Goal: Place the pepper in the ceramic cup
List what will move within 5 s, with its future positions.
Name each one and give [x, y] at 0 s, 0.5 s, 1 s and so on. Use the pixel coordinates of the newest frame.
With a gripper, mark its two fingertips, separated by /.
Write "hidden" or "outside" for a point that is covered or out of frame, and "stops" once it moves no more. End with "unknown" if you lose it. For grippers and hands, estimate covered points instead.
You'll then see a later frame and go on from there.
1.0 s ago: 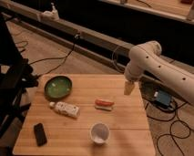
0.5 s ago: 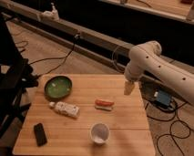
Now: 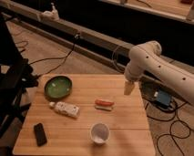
robot's right gripper: [126, 95]/[126, 77] [126, 95]/[126, 77] [126, 95]/[126, 77] [123, 97]/[121, 79] [120, 97]/[119, 80] [114, 102]/[115, 86] [110, 107]/[110, 91] [109, 107]/[110, 92] [107, 110]/[108, 95] [107, 107]/[108, 99] [108, 102]/[108, 101]

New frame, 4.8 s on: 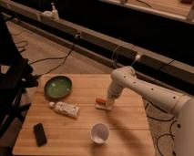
red pepper: [105, 102] [100, 98] [99, 97] [98, 104] [97, 110] [97, 111] [98, 117] [99, 123] [104, 130] [106, 132] [105, 133]
robot's right gripper: [108, 103]/[108, 102] [105, 100]/[105, 99] [104, 98]/[103, 97] [104, 103]/[104, 101] [105, 111]/[104, 110] [104, 111]/[104, 110] [104, 113]/[104, 112] [107, 122]/[106, 120] [114, 130]/[112, 127] [119, 140]/[108, 122] [119, 142]/[105, 119]

